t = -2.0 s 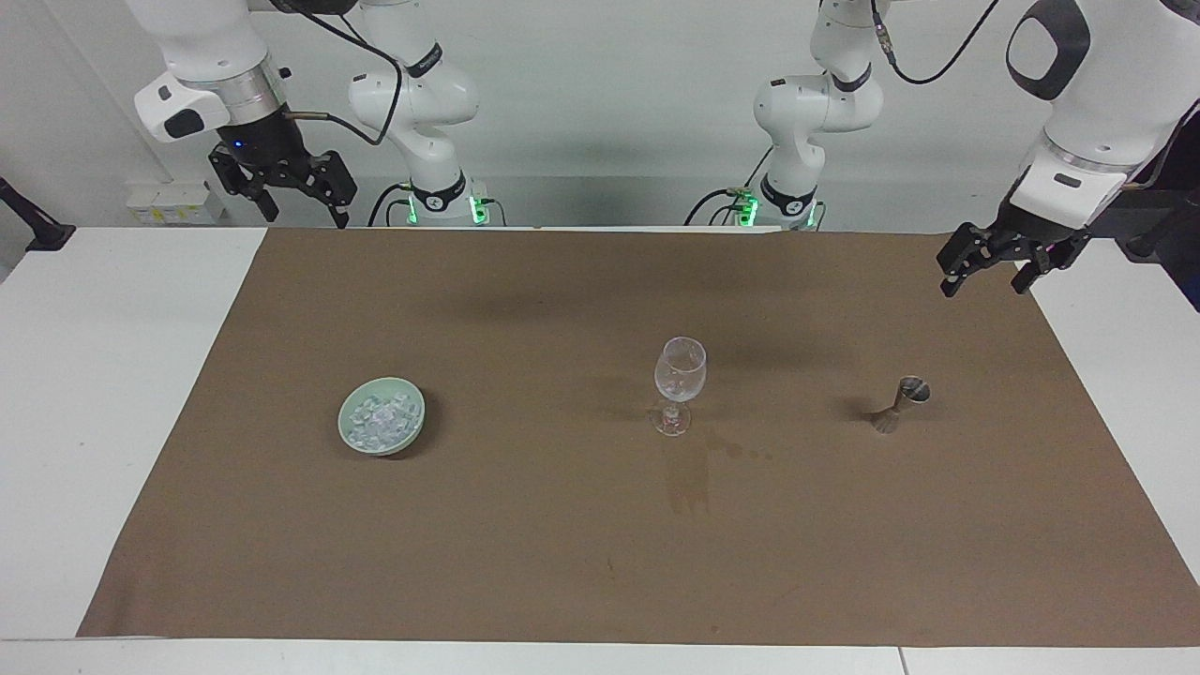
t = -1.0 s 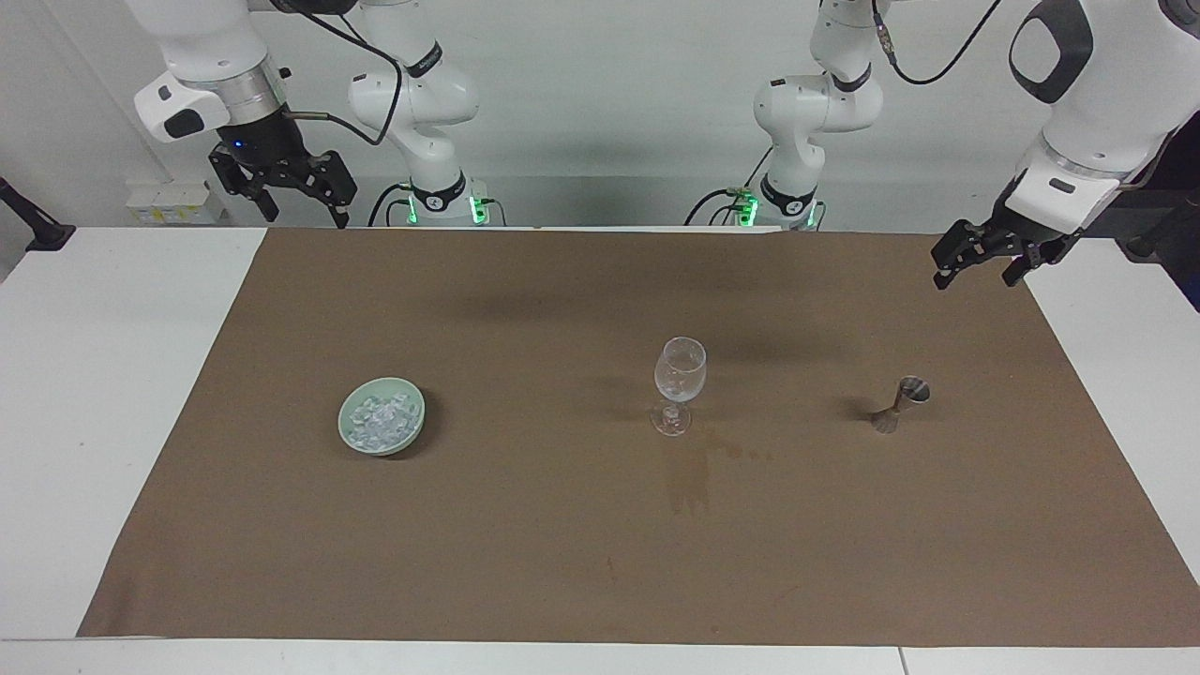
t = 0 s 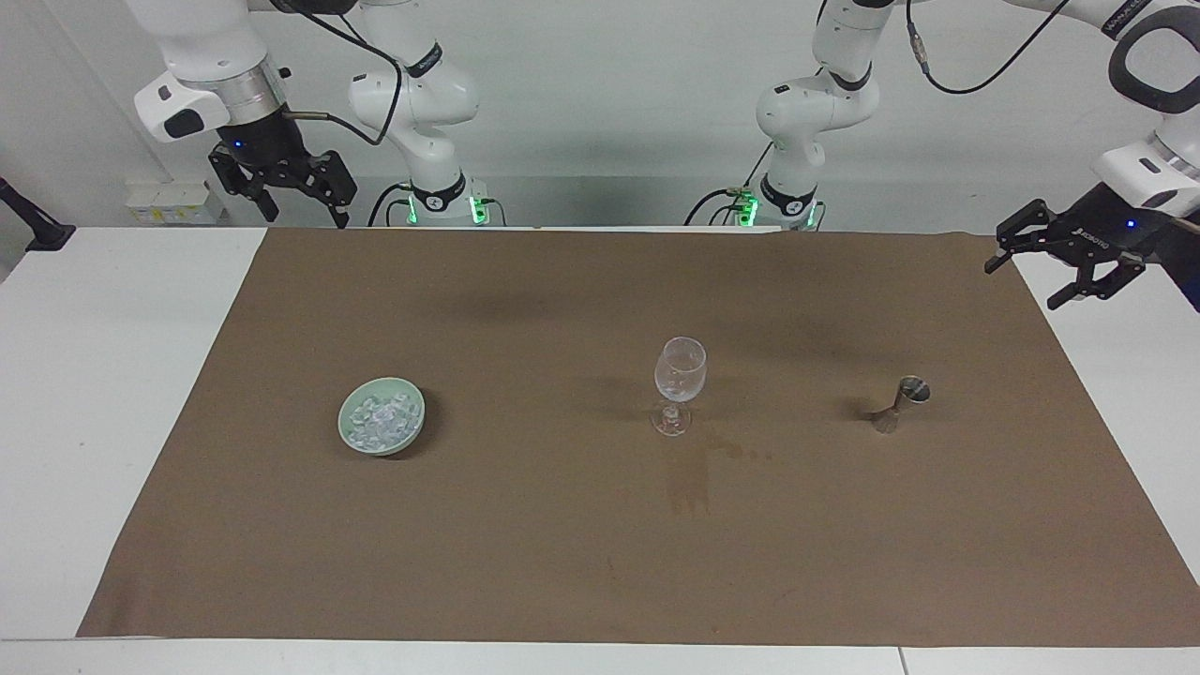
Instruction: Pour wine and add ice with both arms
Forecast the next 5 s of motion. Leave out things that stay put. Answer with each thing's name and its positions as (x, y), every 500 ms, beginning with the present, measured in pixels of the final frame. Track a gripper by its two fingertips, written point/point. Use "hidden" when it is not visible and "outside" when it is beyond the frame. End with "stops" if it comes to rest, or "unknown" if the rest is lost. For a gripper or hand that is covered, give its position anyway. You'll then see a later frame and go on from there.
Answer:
robot's left gripper: (991, 270)/(1050, 302) (990, 290)/(1031, 337) (958, 326)/(984, 377) (940, 347)/(963, 396) (915, 367)/(938, 414) (898, 375)/(918, 421) (892, 382)/(911, 422) (888, 386)/(904, 422) (884, 389)/(899, 422) stops

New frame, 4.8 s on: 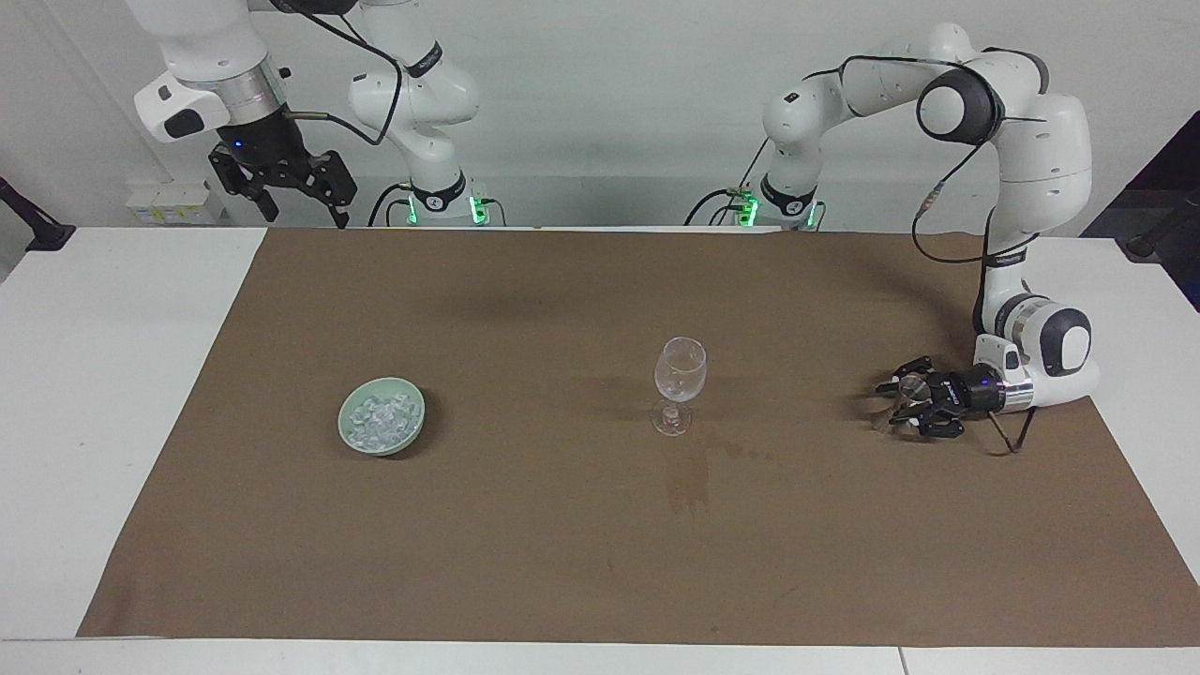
metal jigger: (900, 403) (900, 403) (900, 403) (899, 402) (897, 401) (893, 400) (880, 389) (860, 373) (805, 375) (766, 376) (756, 362)
robot's left gripper: (880, 392)/(893, 420) (885, 391)/(898, 420) (885, 392)/(897, 419) (884, 395)/(895, 417) (886, 401)/(892, 412) (884, 400)/(889, 411) (877, 388)/(882, 398) (838, 368)/(840, 378) (770, 381)/(771, 392) (754, 375)/(755, 385) (742, 357)/(743, 368)

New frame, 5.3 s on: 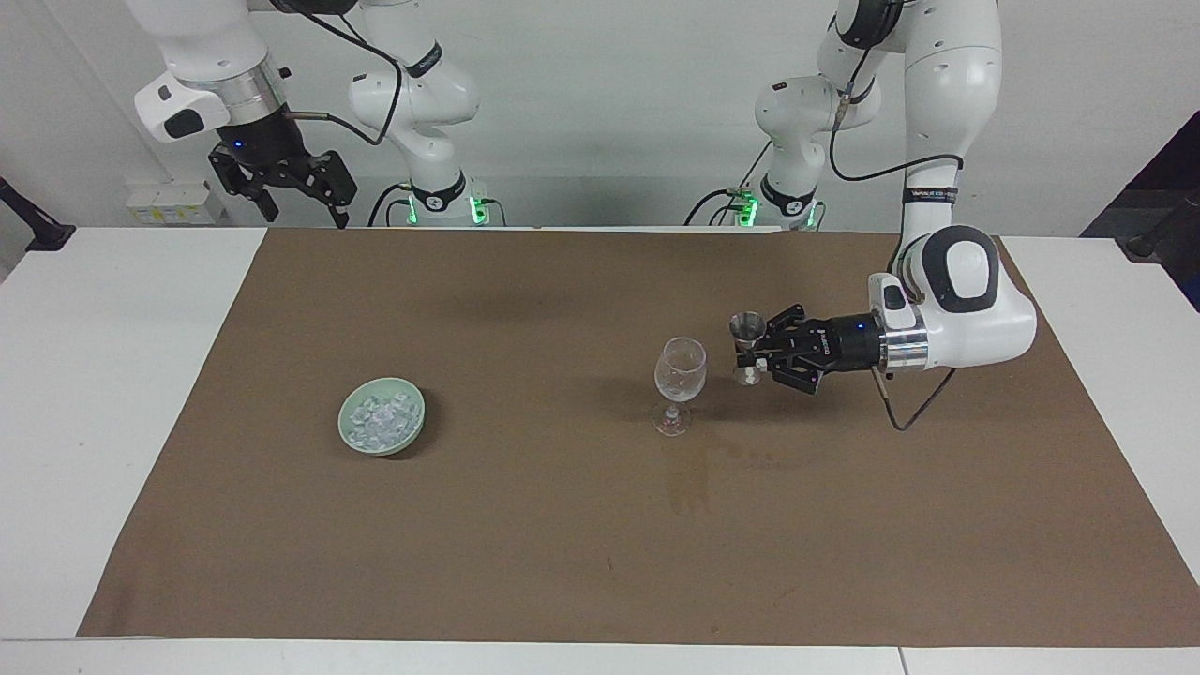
metal jigger: (748, 349) (745, 350) (746, 350) (743, 349) (729, 348) (727, 347) (733, 347) (724, 344) stops

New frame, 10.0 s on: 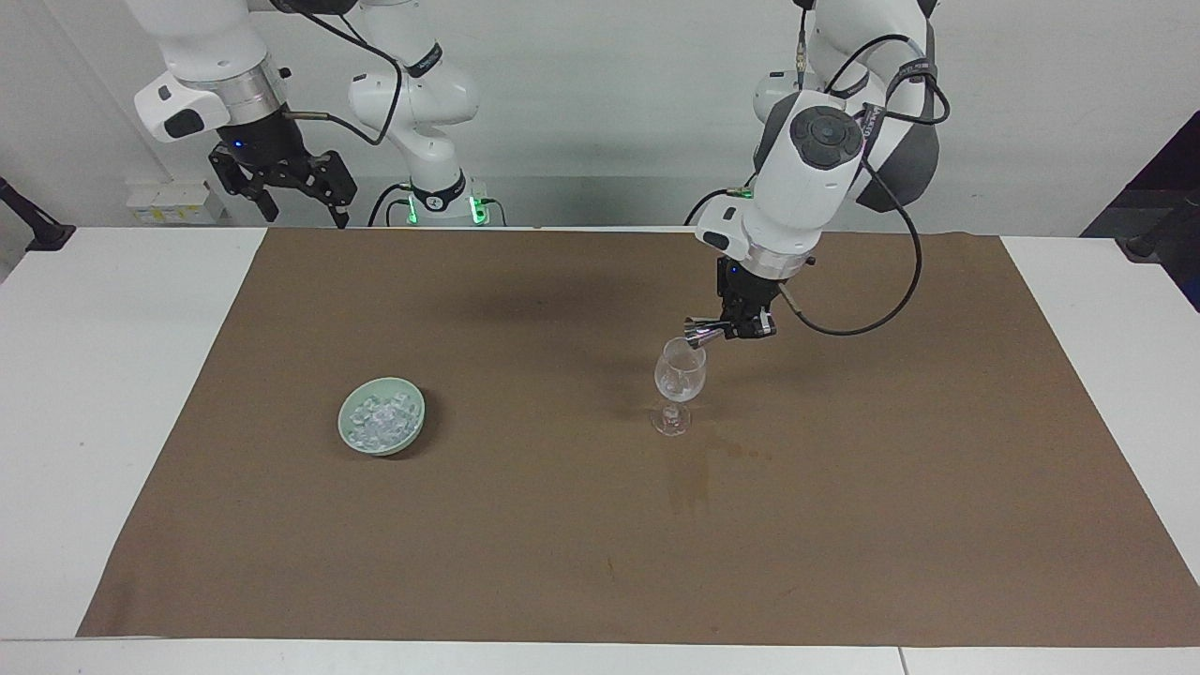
metal jigger: (714, 328) (724, 335) (792, 347) (873, 353) (917, 361) (910, 380) stops
robot's left gripper: (725, 326)/(730, 337) (731, 330)/(737, 341) (797, 345)/(802, 357) (879, 355)/(882, 367) (906, 363)/(909, 374) (902, 380)/(906, 390) (905, 379)/(910, 389) (903, 381)/(907, 391) (900, 382)/(905, 392) (899, 371)/(914, 403) (926, 360)/(946, 401)
robot's right gripper: (275, 216)/(341, 223) (275, 216)/(341, 223) (275, 216)/(341, 223) (275, 216)/(341, 223) (275, 216)/(341, 223) (275, 216)/(341, 223) (275, 216)/(341, 223) (277, 217)/(343, 223) (270, 235)/(337, 239) (296, 289)/(362, 290) (315, 335)/(379, 332)

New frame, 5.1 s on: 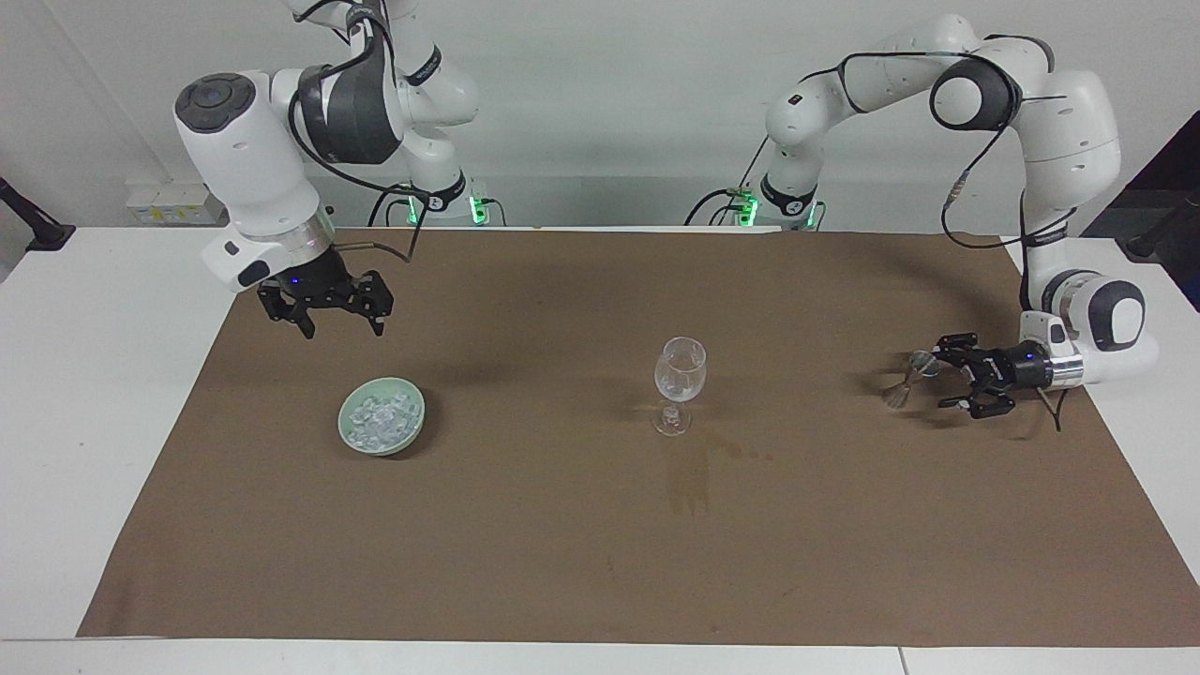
clear ice cube: (377, 412) (377, 412) (377, 412) (377, 412) (377, 412) (377, 412) (377, 412) (374, 412) (375, 401) (413, 374) (497, 336)
robot's left gripper: (934, 356)/(955, 398) (987, 312)/(1008, 358) (930, 280)/(956, 331) (921, 273)/(977, 302) (943, 265)/(1010, 267) (946, 267)/(1014, 268) (947, 268)/(1015, 269) (942, 276)/(1009, 277) (916, 282)/(984, 288) (920, 282)/(988, 288) (925, 284)/(993, 288)
robot's right gripper: (318, 340)/(382, 337) (338, 372)/(398, 362) (351, 408)/(407, 395) (358, 413)/(400, 403) (365, 418)/(397, 410) (368, 418)/(392, 412) (369, 419)/(386, 415) (368, 418)/(384, 415) (369, 402)/(386, 400) (412, 359)/(430, 359) (521, 331)/(538, 331)

